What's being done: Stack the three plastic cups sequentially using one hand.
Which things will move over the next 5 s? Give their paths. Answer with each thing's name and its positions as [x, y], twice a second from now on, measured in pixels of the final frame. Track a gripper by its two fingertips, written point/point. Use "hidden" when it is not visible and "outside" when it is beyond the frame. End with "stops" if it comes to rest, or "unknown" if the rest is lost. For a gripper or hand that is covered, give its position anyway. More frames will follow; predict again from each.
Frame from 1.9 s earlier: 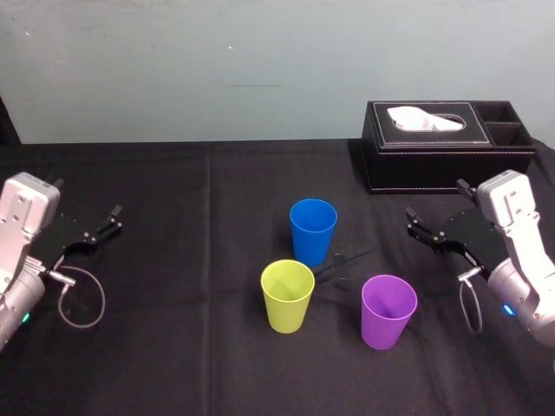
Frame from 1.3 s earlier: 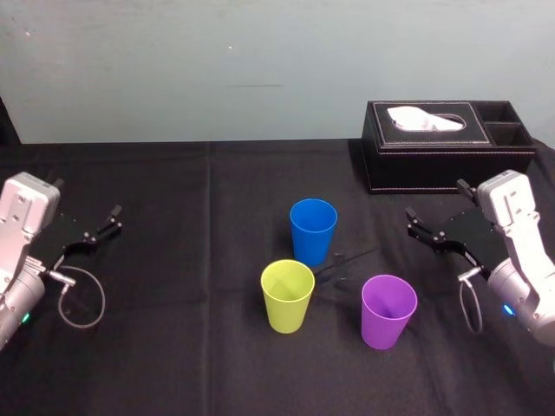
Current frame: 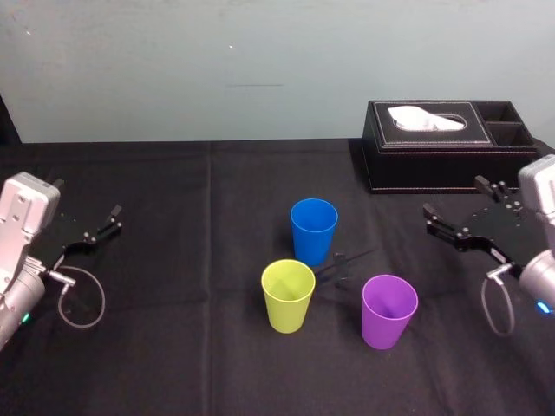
robot's right gripper: [425, 202]/[474, 177] [442, 217]/[489, 186] [444, 255]/[482, 216] [446, 302]/[475, 257] [431, 344]/[457, 295] [415, 343]/[440, 295] [402, 339]/[427, 293] [389, 341]/[413, 295] [377, 334]/[403, 289] [371, 325]/[397, 282] [371, 322]/[395, 283]

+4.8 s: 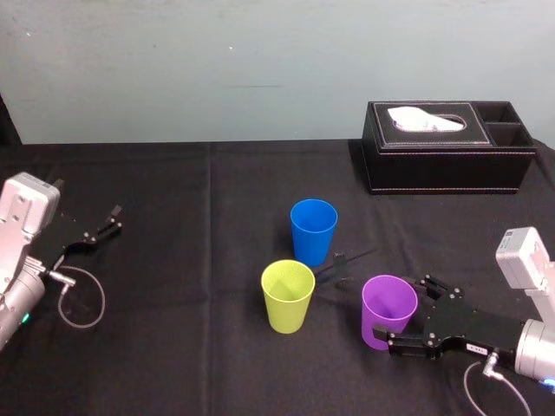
purple plastic cup: [388, 311] [388, 310] [389, 306] [395, 279] [388, 225] [365, 193] [346, 186] [333, 186] [326, 188] [321, 190] [319, 191]
robot's right gripper: [370, 324]/[396, 282] [372, 319]/[393, 286] [373, 318]/[392, 287] [379, 288]/[402, 257] [373, 226]/[399, 196] [343, 195]/[370, 167] [326, 188]/[353, 160] [315, 189]/[340, 162] [307, 193]/[333, 167] [303, 194]/[328, 168] [302, 194]/[327, 168]

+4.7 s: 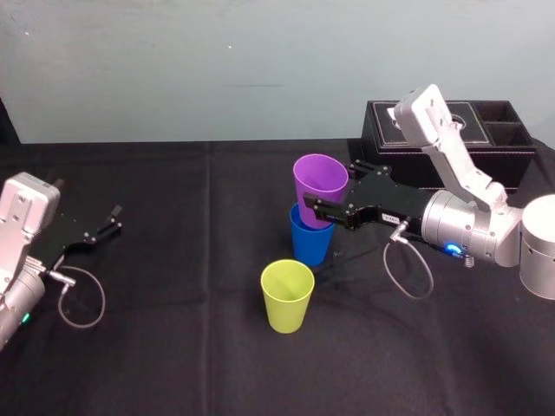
purple plastic cup: [319, 190] [318, 192] [318, 195] [317, 198] [316, 205] [315, 217] [314, 224] stops
robot's right gripper: [302, 194]/[328, 168] [301, 195]/[326, 170] [300, 203]/[324, 178] [299, 204]/[324, 179] [296, 208]/[328, 175] [296, 208]/[329, 175] [306, 206]/[340, 172] [340, 235]/[372, 196] [335, 300]/[362, 255] [316, 321]/[342, 275] [309, 323]/[335, 278]

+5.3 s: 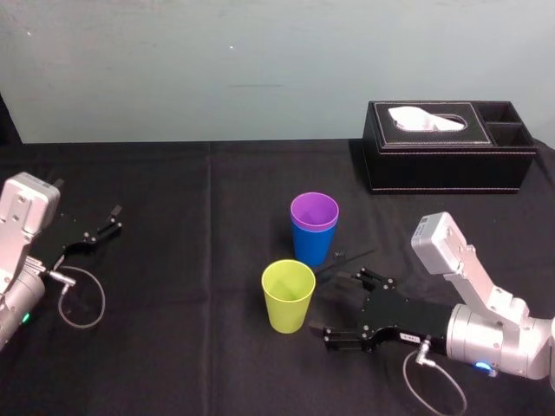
lime green plastic cup: [287, 295] [287, 295] [287, 295] [287, 295] [287, 294] [286, 293] [287, 291] [288, 290] [296, 272] [308, 230] [318, 192]
robot's right gripper: [307, 322]/[333, 277] [294, 319]/[320, 275] [284, 318]/[310, 275] [273, 310]/[300, 268] [267, 305]/[294, 264] [267, 304]/[293, 265] [269, 299]/[290, 269] [270, 299]/[290, 269] [277, 289]/[298, 257] [288, 238]/[311, 206] [298, 194]/[323, 166]

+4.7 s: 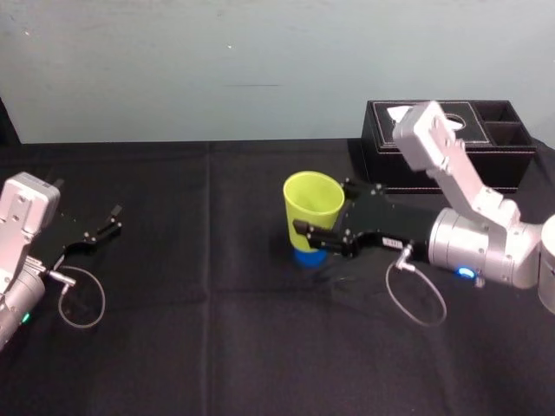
lime green plastic cup: [312, 210] [323, 179] [323, 176] [321, 178] [318, 181] [317, 186] [317, 191] [317, 193] [316, 206] [314, 218] [314, 218]
robot's right gripper: [292, 219]/[315, 188] [302, 186]/[328, 159] [303, 182]/[328, 157] [300, 184]/[325, 159] [298, 188]/[323, 163] [298, 192]/[322, 167] [298, 197]/[322, 172] [296, 199]/[324, 170] [294, 202]/[327, 168] [303, 197]/[338, 164] [361, 188]/[403, 159]

